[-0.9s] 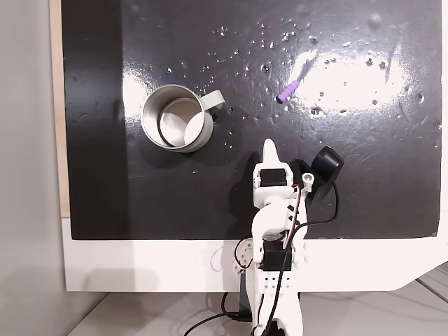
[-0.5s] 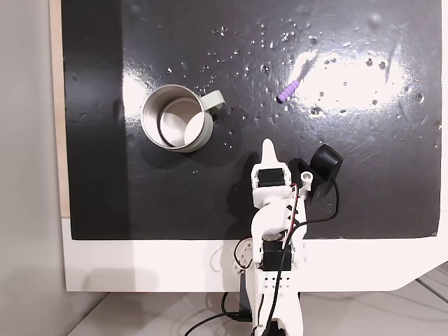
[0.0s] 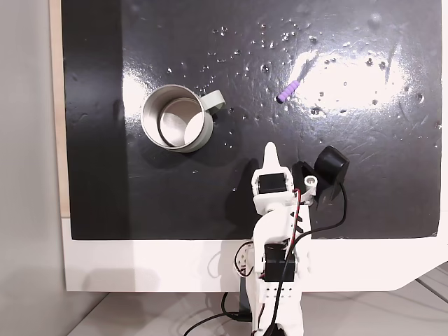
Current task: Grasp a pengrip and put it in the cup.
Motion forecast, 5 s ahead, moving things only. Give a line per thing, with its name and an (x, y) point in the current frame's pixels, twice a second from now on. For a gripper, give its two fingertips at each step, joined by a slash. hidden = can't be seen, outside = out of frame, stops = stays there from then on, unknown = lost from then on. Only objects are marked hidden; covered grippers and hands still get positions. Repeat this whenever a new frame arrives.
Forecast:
gripper: (275, 145)/(275, 145) (291, 146)/(291, 146) (307, 123)/(307, 123) (310, 100)/(310, 100) (310, 90)/(303, 76) (316, 85)/(305, 65) (295, 89)/(283, 71) (292, 91)/(286, 83) (290, 91)/(289, 91) (266, 90)/(266, 90) (238, 94)/(238, 94)

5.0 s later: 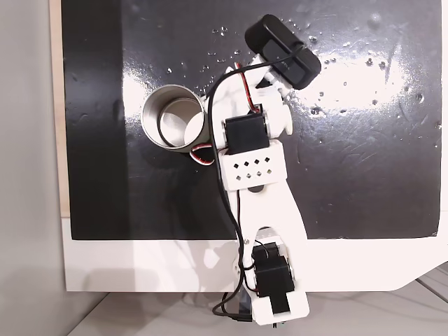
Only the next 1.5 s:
gripper: (238, 94)/(238, 94) (209, 94)/(209, 94) (181, 106)/(181, 106) (178, 101)/(152, 81)

